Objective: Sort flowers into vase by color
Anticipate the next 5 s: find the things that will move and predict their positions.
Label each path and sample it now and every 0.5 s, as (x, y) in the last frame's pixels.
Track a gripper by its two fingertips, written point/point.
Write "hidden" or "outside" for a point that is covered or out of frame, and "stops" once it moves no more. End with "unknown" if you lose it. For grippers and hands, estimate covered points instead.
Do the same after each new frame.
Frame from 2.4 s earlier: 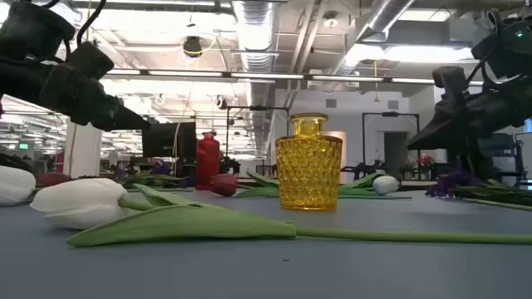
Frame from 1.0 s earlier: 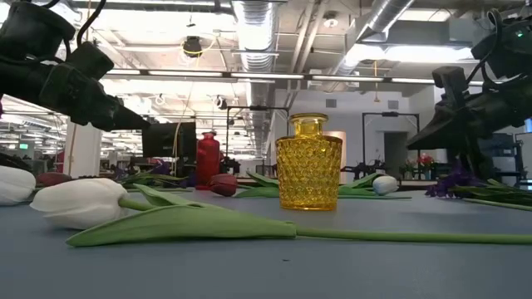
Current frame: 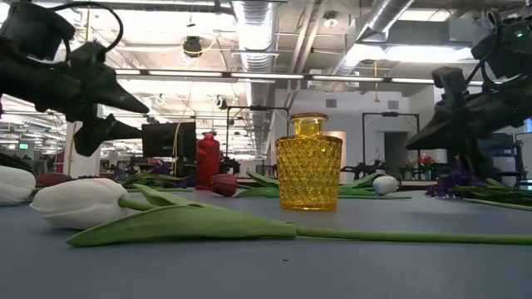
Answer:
light blue tulip: (346, 188) (346, 188) (346, 188) (346, 188) (346, 188) (346, 188) (346, 188) (358, 160) (372, 126) (335, 97) (315, 89)
robot's left gripper: (144, 135)/(148, 114) (147, 131)/(153, 107) (168, 71)/(170, 56) (192, 59)/(195, 46) (204, 79)/(210, 66) (202, 82)/(209, 68) (199, 85)/(207, 72) (200, 85)/(207, 72) (229, 69)/(229, 68) (266, 81)/(264, 86) (266, 99)/(263, 110)
robot's right gripper: (407, 152)/(408, 154) (394, 125)/(395, 128) (381, 74)/(383, 82) (386, 72)/(391, 85) (345, 125)/(351, 130) (328, 170)/(330, 171) (338, 197)/(338, 196) (361, 179)/(361, 179) (368, 134)/(369, 135) (326, 104)/(327, 106) (310, 93)/(311, 95)

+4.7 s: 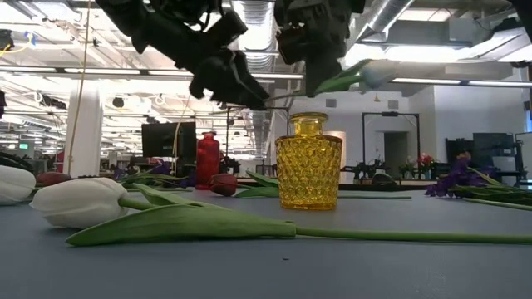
light blue tulip: (318, 88) (313, 89) (308, 90) (305, 92) (295, 83) (271, 56) (255, 23) (255, 14) (254, 13) (264, 12) (281, 12)
robot's left gripper: (268, 98)/(265, 107) (261, 106)/(257, 116) (258, 112)/(257, 114) (258, 112)/(258, 112) (258, 112)/(258, 112) (256, 77)/(256, 77) (267, 5)/(267, 5) outside outside outside (243, 28)/(242, 9)
robot's right gripper: (312, 95)/(313, 97) (309, 93)/(310, 96) (309, 93)/(311, 96) (311, 84)/(315, 95) (311, 32)/(316, 54) outside outside outside outside outside outside

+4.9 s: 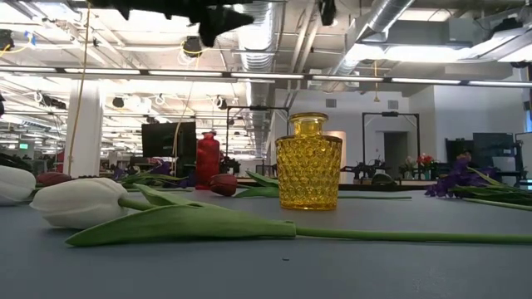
light blue tulip: (277, 10) (297, 21) (304, 33) (301, 47) (299, 61) (300, 77) (300, 92) (299, 99) stops
robot's left gripper: (252, 21)/(252, 2) (232, 40)/(230, 22) (228, 46)/(222, 27) (225, 54)/(222, 37) (224, 56)/(222, 38) (222, 61)/(221, 44) (220, 63)/(220, 49) (221, 62)/(221, 49) (220, 64)/(220, 50) (219, 65)/(221, 50) (217, 69)/(220, 53)
robot's right gripper: outside outside outside outside (291, 13)/(291, 14) (293, 26)/(294, 30) (338, 29)/(338, 56) outside/(530, 79) outside outside outside

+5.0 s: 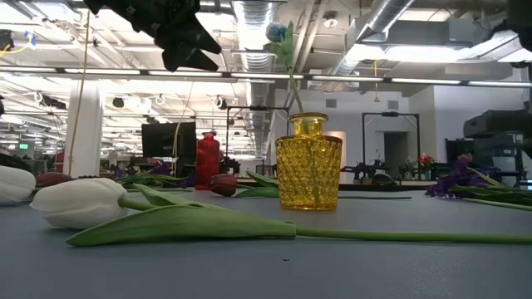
light blue tulip: (510, 205) (515, 189) (478, 81) hidden hidden hidden (311, 12) (301, 35) (300, 50) (299, 53) (296, 59)
robot's left gripper: (217, 69)/(220, 53) (216, 70)/(219, 54) (216, 70)/(220, 54) (216, 69)/(219, 52) (209, 74)/(210, 55) (207, 77)/(208, 61) (207, 77)/(208, 61) (205, 79)/(206, 64) stops
robot's right gripper: outside outside (489, 51)/(488, 51) outside outside outside outside outside outside outside (283, 8)/(283, 11)

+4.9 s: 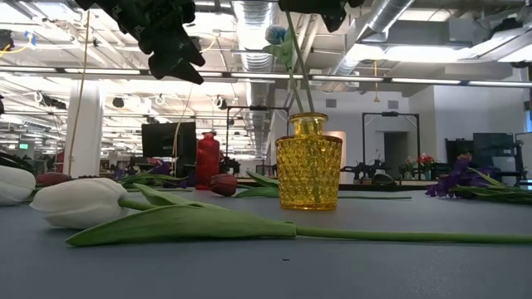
light blue tulip: (298, 56) (285, 67) (271, 78) stops
white tulip: (241, 222) (241, 222) (241, 222) (241, 222) (241, 222) (241, 222) (241, 222) (241, 222) (240, 223) (365, 86) (441, 4)
robot's left gripper: (202, 81)/(203, 65) (202, 81)/(203, 65) (202, 81)/(203, 66) (188, 94)/(186, 81) (159, 121)/(161, 110) (150, 117)/(150, 109) (137, 139)/(130, 127) (136, 137)/(128, 124) (140, 135)/(133, 123) (145, 132)/(140, 119) (191, 54)/(180, 7)
robot's right gripper: (284, 7)/(283, 9) (285, 10)/(285, 23) outside/(316, 24) outside/(347, 14) outside/(390, 33) (460, 29)/(409, 71) (365, 194)/(346, 196) (310, 229)/(309, 225) (365, 276)/(363, 274) (363, 96)/(363, 96) outside

